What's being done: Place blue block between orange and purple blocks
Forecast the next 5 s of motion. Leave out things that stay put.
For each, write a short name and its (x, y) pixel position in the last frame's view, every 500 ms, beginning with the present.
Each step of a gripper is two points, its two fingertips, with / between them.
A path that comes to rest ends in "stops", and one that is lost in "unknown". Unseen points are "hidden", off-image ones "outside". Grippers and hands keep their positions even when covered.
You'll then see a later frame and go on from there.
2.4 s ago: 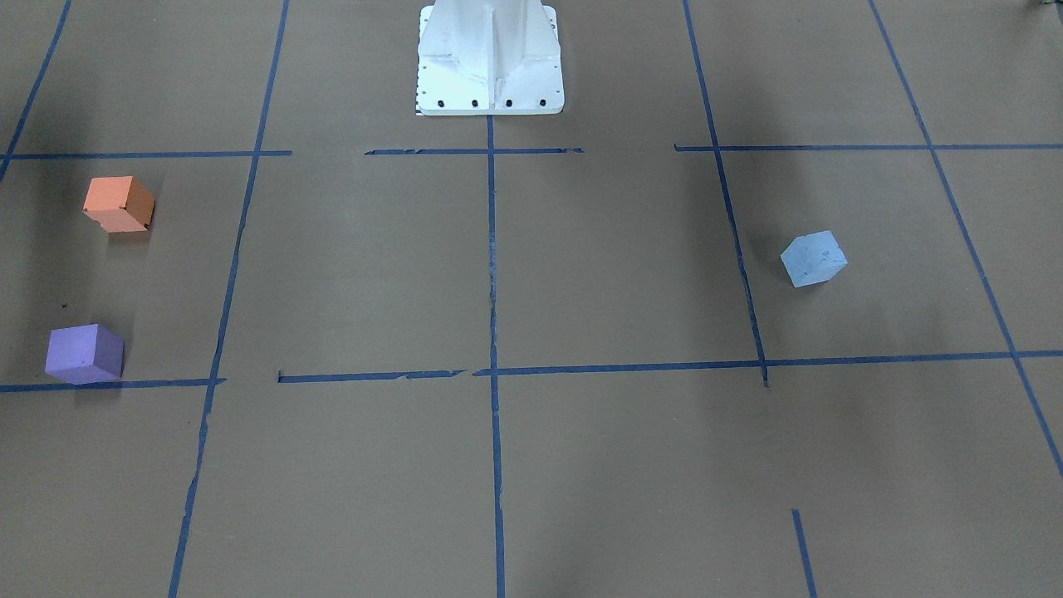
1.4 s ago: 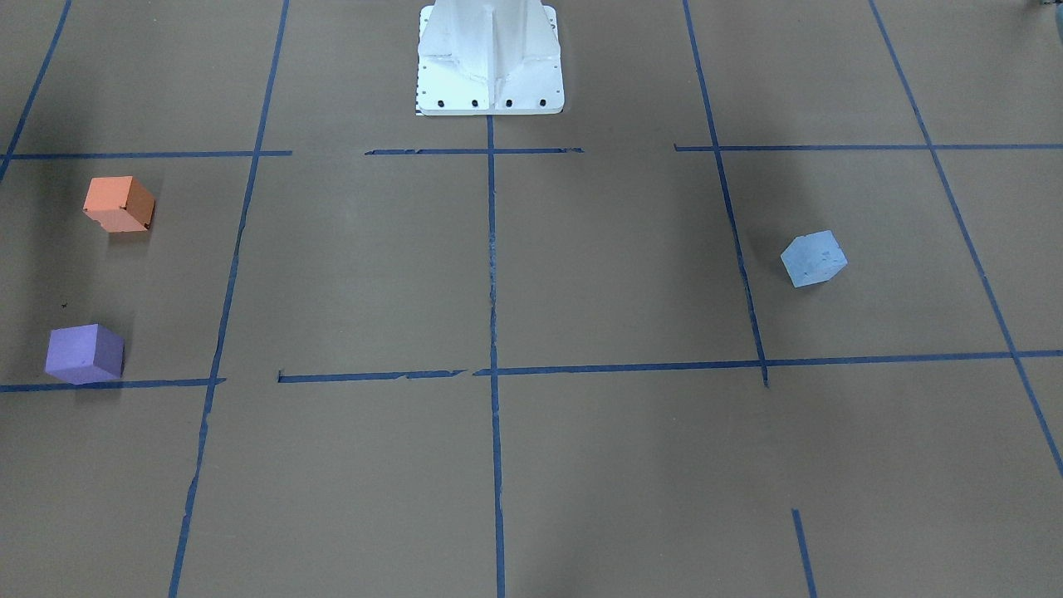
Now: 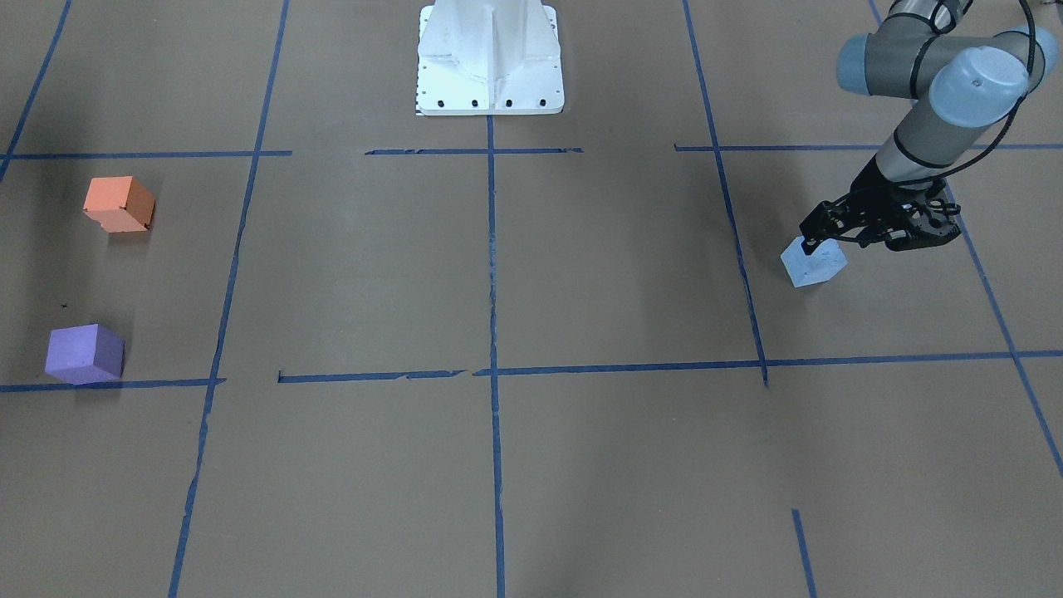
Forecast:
light blue block: (814, 259) (811, 261) (807, 262) (691, 263) (578, 261) (473, 250) (443, 254) (469, 268) (495, 282) stops
robot's left gripper: (850, 240)/(800, 246) (833, 241)/(784, 247) (806, 251)/(775, 255) (736, 271)/(702, 271) (579, 243)/(543, 243) (453, 229)/(416, 231) (471, 243)/(436, 246) (506, 263)/(471, 266) (571, 263)/(512, 266) (730, 265)/(665, 261) (912, 269)/(842, 259)
robot's right gripper: outside outside outside outside outside outside outside outside outside (62, 260)/outside (283, 256)/(213, 274)

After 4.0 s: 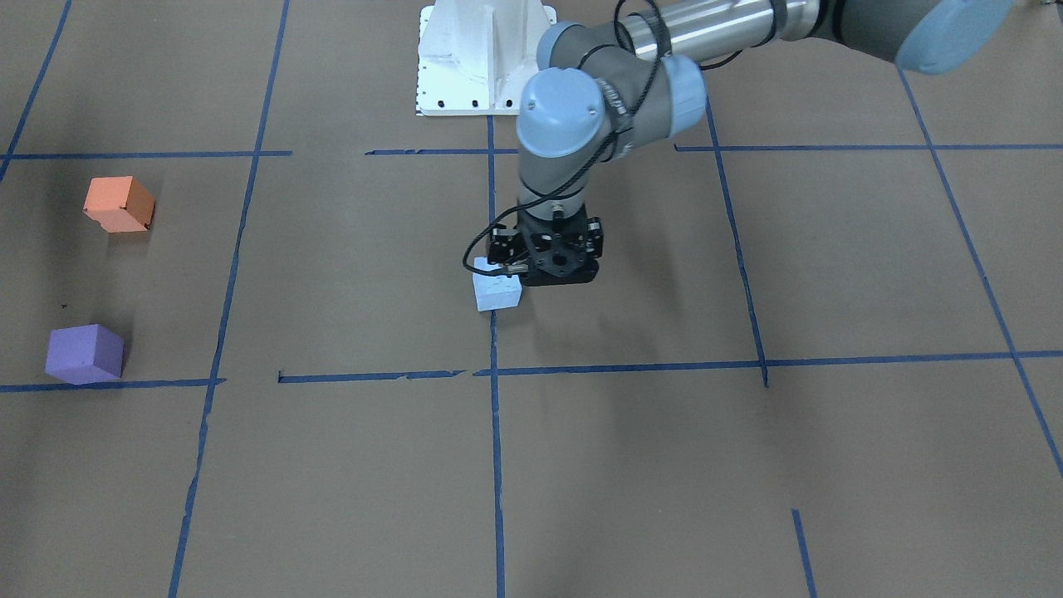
light blue block: (495, 282) (495, 282) (495, 282) (495, 282) (495, 282) (495, 282) (495, 282) (386, 295) (277, 308) (199, 309) (163, 294)
robot's left gripper: (571, 263)/(512, 266) (730, 265)/(665, 261) (912, 269)/(842, 259) (1029, 253)/(957, 241) (1036, 247)/(963, 236) stops
robot's right gripper: outside (62, 260)/outside (283, 256)/(213, 274) (449, 251)/(383, 259) (511, 275)/(450, 281) (516, 279)/(459, 285) (514, 282)/(461, 288) (489, 300)/(453, 303) (334, 318)/(294, 322) (128, 289)/(85, 295) (92, 269)/(51, 272)

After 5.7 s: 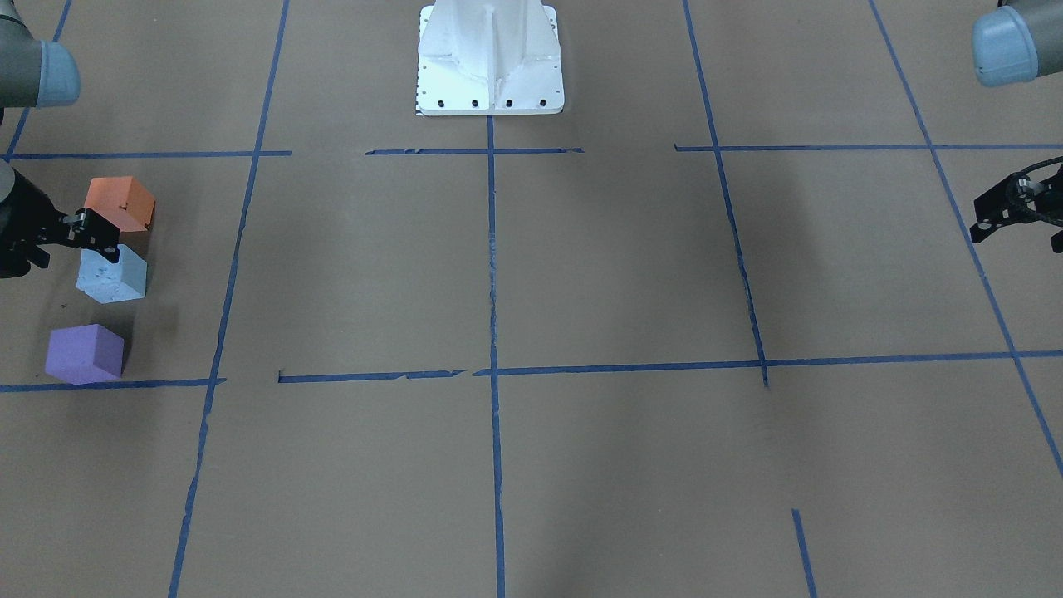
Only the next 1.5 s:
robot's left gripper: (1035, 243)/(963, 233) (1043, 245)/(970, 234) outside outside
robot's right gripper: (116, 260)/(51, 264) (77, 251)/(8, 259) outside outside

